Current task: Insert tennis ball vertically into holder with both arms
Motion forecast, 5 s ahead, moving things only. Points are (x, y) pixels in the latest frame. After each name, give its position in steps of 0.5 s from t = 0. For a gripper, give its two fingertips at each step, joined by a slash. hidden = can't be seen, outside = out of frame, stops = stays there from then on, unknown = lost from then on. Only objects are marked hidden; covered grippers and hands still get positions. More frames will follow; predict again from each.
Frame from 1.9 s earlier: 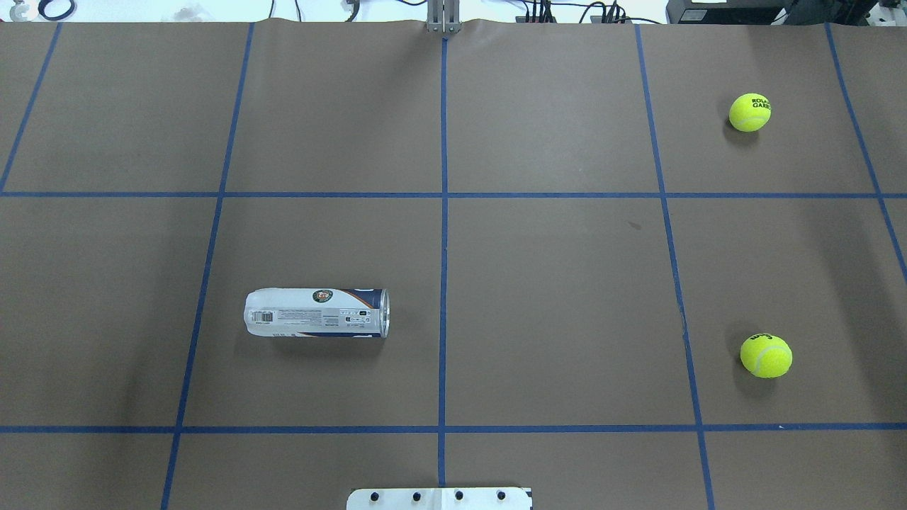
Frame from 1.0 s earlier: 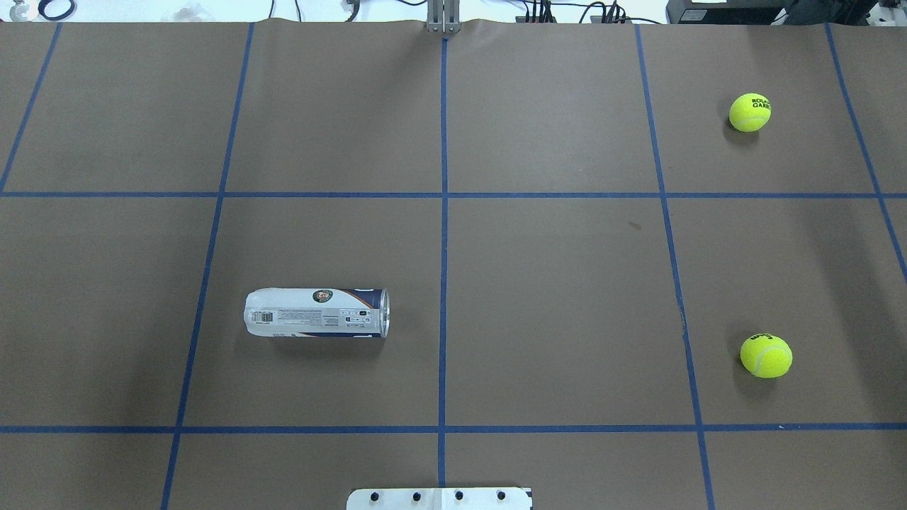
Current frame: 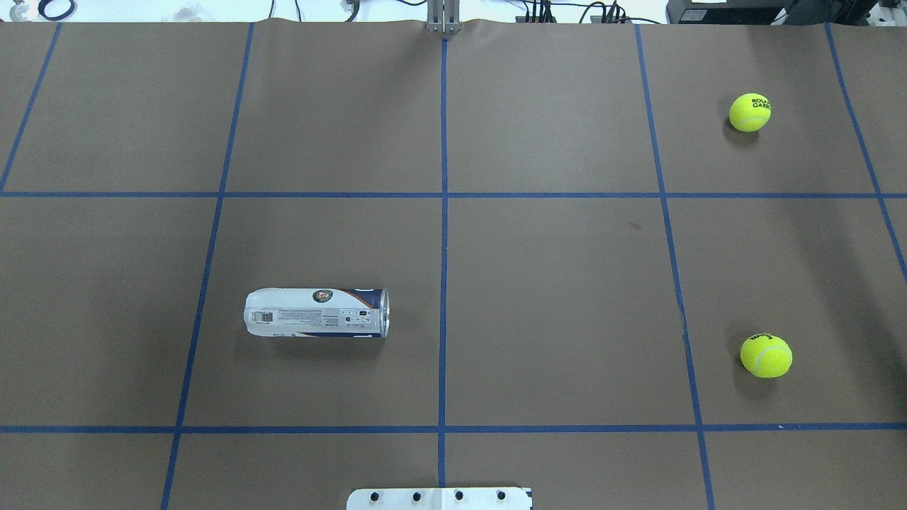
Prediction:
robot's left gripper: outside outside outside/(16, 69) (124, 9)/(151, 54) (246, 90)/(259, 140) (320, 163)/(323, 218) (340, 198)/(338, 253) (352, 242)/(350, 298) (365, 270)/(362, 326) (370, 273)/(366, 329) (378, 271)/(375, 325)

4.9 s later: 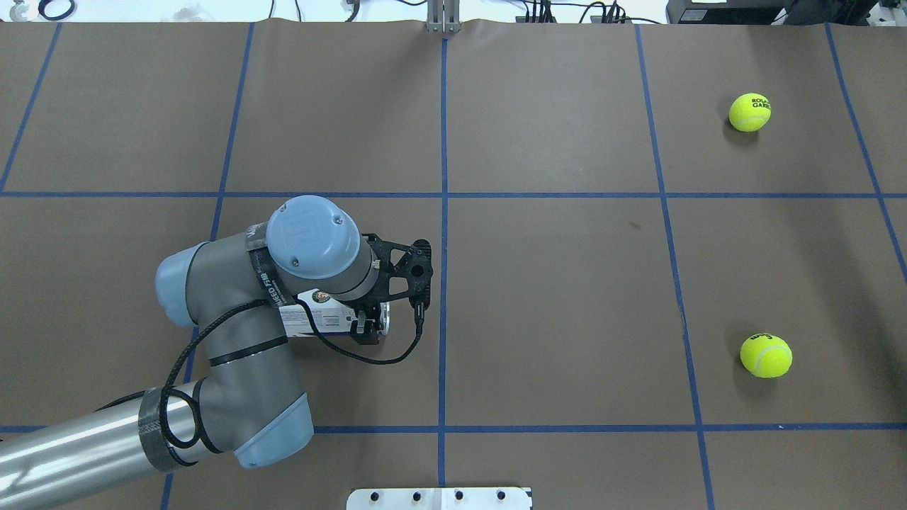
white tennis ball can: (317, 313) (317, 313) (317, 313) (317, 313) (317, 313) (317, 313) (319, 310) (333, 299) (378, 283) (440, 260) (462, 233)
robot's left gripper: (378, 271)/(375, 325) (375, 278)/(372, 331) (374, 283)/(371, 335) (374, 284)/(372, 336) (377, 286)/(375, 336) (377, 289)/(374, 335) (378, 290)/(375, 332) (394, 274)/(392, 319) (438, 242)/(441, 292) (489, 212)/(500, 267) (507, 155)/(529, 208)

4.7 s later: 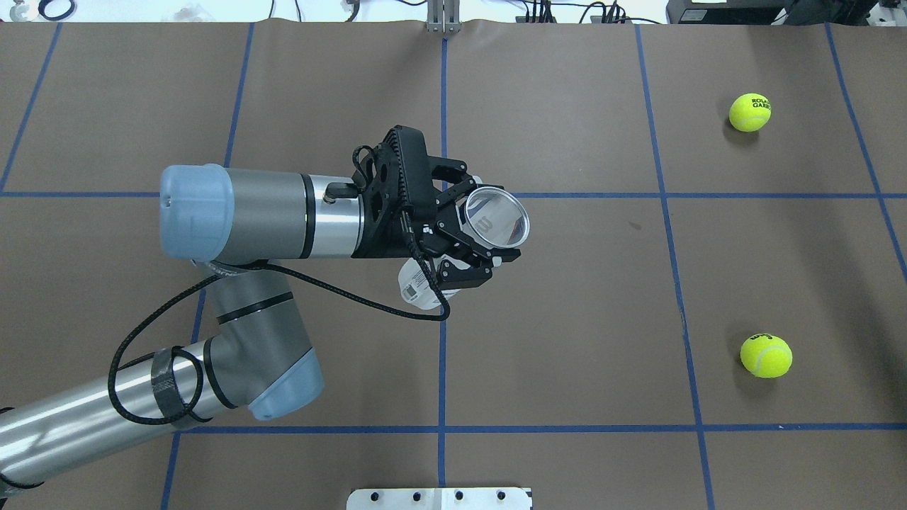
white tennis ball can: (462, 251) (463, 223) (463, 195) (457, 209) (454, 217) (452, 224) stops
robot's left gripper: (500, 195)/(514, 251) (503, 134)/(527, 184) (472, 125)/(498, 166) (460, 160)/(484, 200) (458, 165)/(481, 205) (456, 171)/(480, 214) (454, 174)/(480, 221) (452, 176)/(479, 226) (441, 183)/(468, 231) (441, 192)/(467, 241) (443, 194)/(468, 241)

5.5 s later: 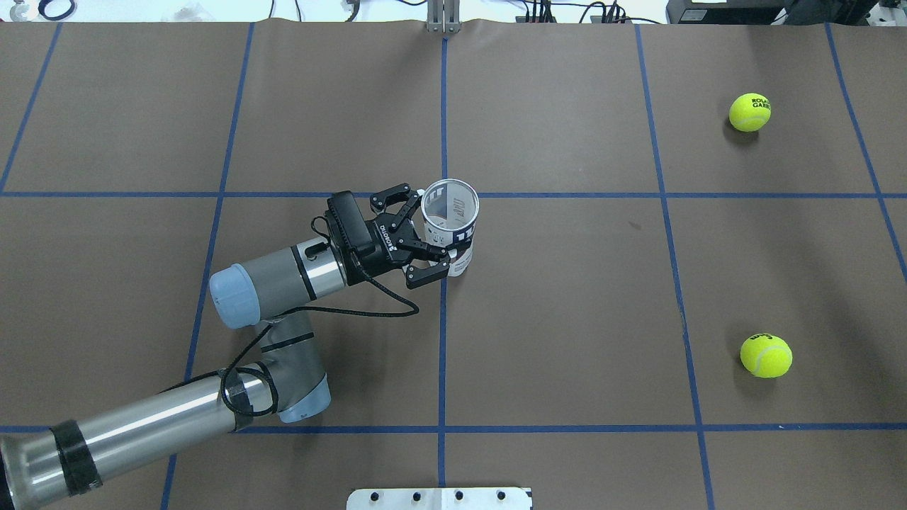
yellow tennis ball: (765, 356) (765, 356) (765, 356) (765, 356) (765, 356) (765, 355) (763, 352) (760, 350) (729, 325) (637, 270) (555, 236)
robot's right gripper: outside (791, 184)/(847, 189) (744, 272)/(804, 277) (745, 320)/(806, 323) (762, 338)/(816, 337) (739, 342)/(789, 341) (734, 356)/(785, 353) (735, 355)/(774, 353) (719, 329)/(756, 329) (614, 271)/(654, 274) (525, 233)/(571, 243)

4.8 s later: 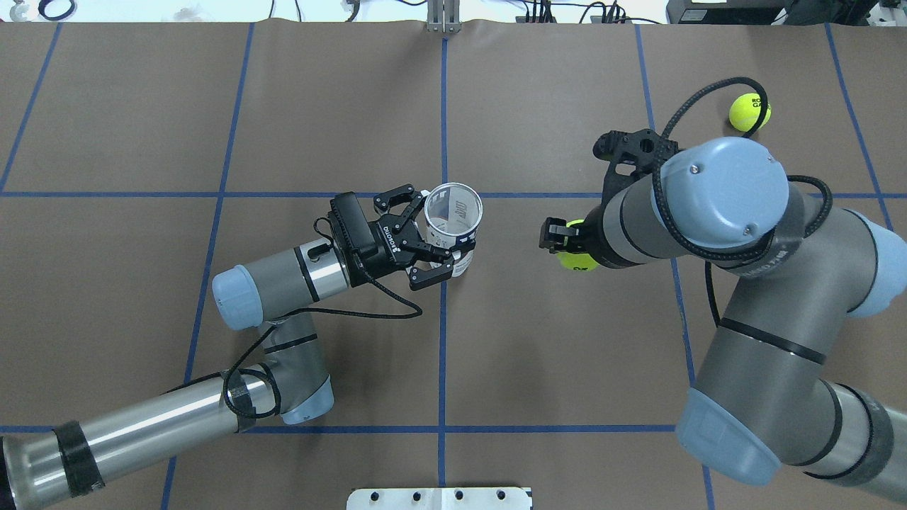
yellow tennis ball: (580, 245) (517, 221) (466, 199) (461, 214) (456, 229) (453, 245) (453, 248) stops
robot's left gripper: (449, 196)/(473, 241) (450, 199)/(474, 244) (451, 201)/(475, 246) (451, 200)/(475, 246) (452, 200)/(476, 246) (452, 201)/(476, 246) (452, 200)/(476, 246) (451, 198)/(476, 246) (447, 192)/(474, 241) (439, 180)/(466, 228) (437, 179)/(464, 226)
robot's right gripper: (553, 245)/(597, 252) (488, 217)/(537, 229) (443, 193)/(492, 208) (436, 190)/(485, 205) (425, 185)/(493, 205) (429, 179)/(497, 199) (499, 129)/(566, 141) (583, 83)/(646, 88) (627, 63)/(687, 64) (656, 53)/(714, 52) (706, 59)/(761, 53)

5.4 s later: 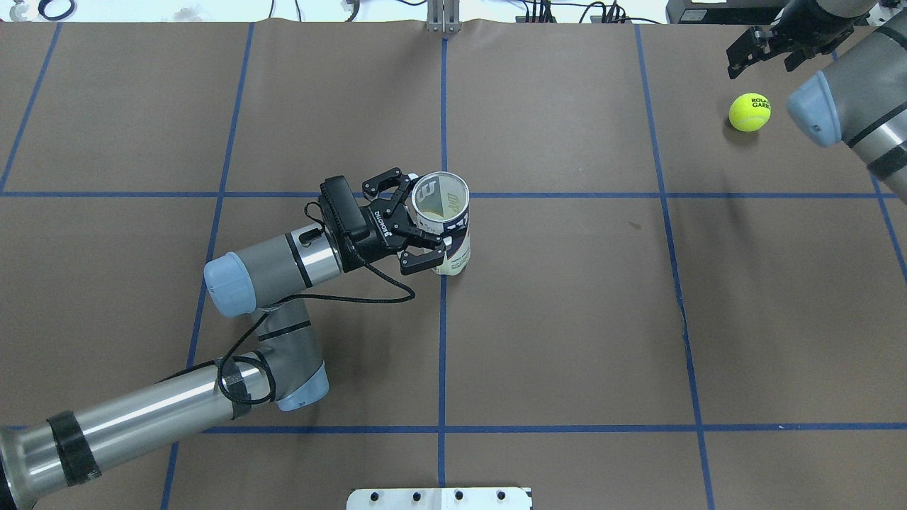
yellow tennis ball: (750, 112) (750, 112) (750, 112) (750, 112) (750, 112) (748, 111) (737, 104) (685, 92) (629, 82) (540, 121) (461, 162)
robot's right gripper: (730, 73)/(782, 66) (739, 90)/(786, 82) (743, 99)/(789, 92) (741, 106)/(785, 100) (732, 116)/(775, 110) (723, 122)/(764, 116) (718, 116)/(749, 111) (680, 79)/(714, 78) (603, 87)/(639, 92) (511, 124)/(554, 136) (428, 168)/(475, 183)

